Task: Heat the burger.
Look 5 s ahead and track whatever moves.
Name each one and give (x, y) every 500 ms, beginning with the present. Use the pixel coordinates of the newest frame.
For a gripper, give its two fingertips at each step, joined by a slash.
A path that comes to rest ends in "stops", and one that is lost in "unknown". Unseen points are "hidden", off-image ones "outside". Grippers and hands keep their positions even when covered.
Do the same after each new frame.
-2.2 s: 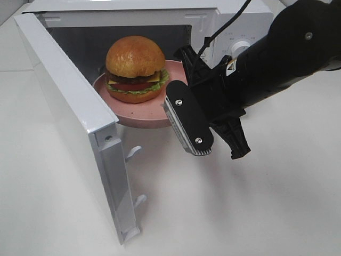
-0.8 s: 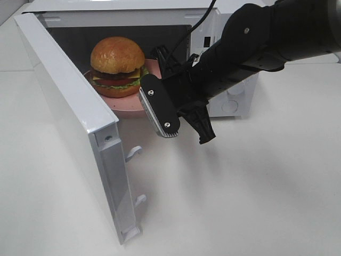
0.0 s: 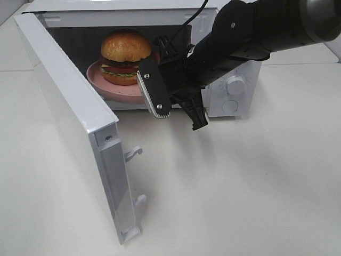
burger: (126, 57) (133, 55) (129, 58) (128, 56) stops
pink plate: (132, 78) (137, 73) stops
right gripper: (156, 75)/(157, 83) (156, 71)/(157, 78) (150, 73)/(151, 80) (149, 71)/(150, 79) (148, 69)/(149, 81) (150, 65)/(153, 94) (162, 71)/(166, 105) (180, 76)/(183, 116) (215, 81)/(209, 125) (272, 94)/(249, 141) (340, 139)/(321, 188)

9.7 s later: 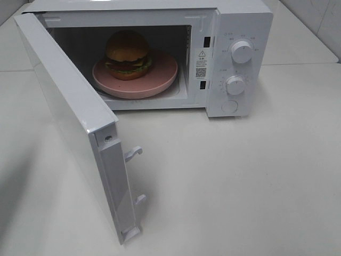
white microwave door: (79, 121) (79, 121) (91, 116) (114, 97) (127, 81) (125, 71) (125, 69) stops
left gripper: outside (17, 73)/(20, 78) (50, 82)/(52, 88) (79, 80)/(82, 86) (109, 67)/(111, 72) (133, 57)/(135, 62) (159, 60)/(161, 65) (178, 61)/(180, 65) (180, 57)/(183, 60) (181, 73)/(185, 77) (126, 116)/(131, 119)

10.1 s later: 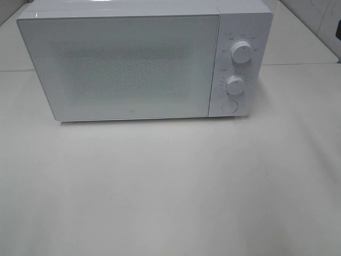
right gripper: outside (306, 29)/(336, 28) (264, 52)/(297, 54) (247, 82)/(279, 85) (229, 87)/(259, 90) (215, 86)/(247, 88) (217, 85)/(246, 87) (219, 84)/(245, 86) (222, 82)/(244, 87) (224, 81)/(243, 87) (228, 79)/(240, 89)

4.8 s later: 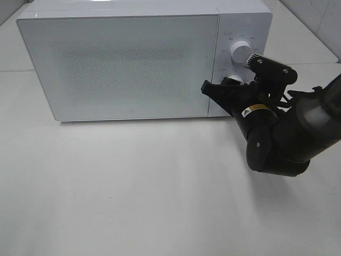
right gripper: (226, 80)/(242, 88) (231, 78)/(237, 91) (235, 76)/(232, 94) (234, 75)/(231, 95) (228, 74)/(225, 98) (222, 73)/(219, 101) (220, 62)/(215, 95) (223, 81)/(224, 114) (238, 77)/(241, 110) (238, 85)/(233, 91) (233, 121)/(230, 132)

